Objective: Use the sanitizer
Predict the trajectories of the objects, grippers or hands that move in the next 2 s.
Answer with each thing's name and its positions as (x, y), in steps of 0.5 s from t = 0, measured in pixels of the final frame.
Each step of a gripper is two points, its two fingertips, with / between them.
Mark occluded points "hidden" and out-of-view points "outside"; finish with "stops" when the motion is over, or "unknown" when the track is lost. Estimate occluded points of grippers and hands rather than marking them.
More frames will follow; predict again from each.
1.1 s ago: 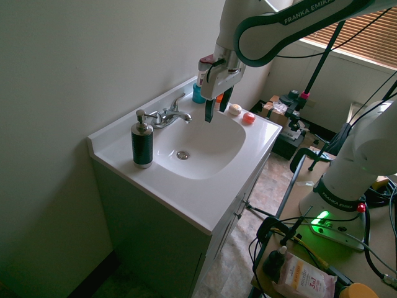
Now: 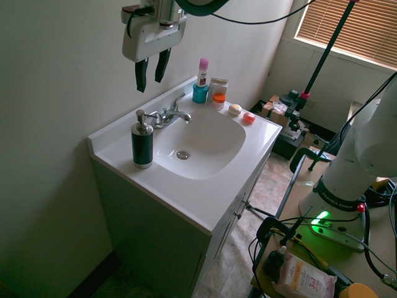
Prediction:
robot gripper: (141, 92)/(158, 82) (136, 100)/(144, 94) (141, 106)/(144, 104) (143, 116)/(146, 114) (143, 122)/(146, 119)

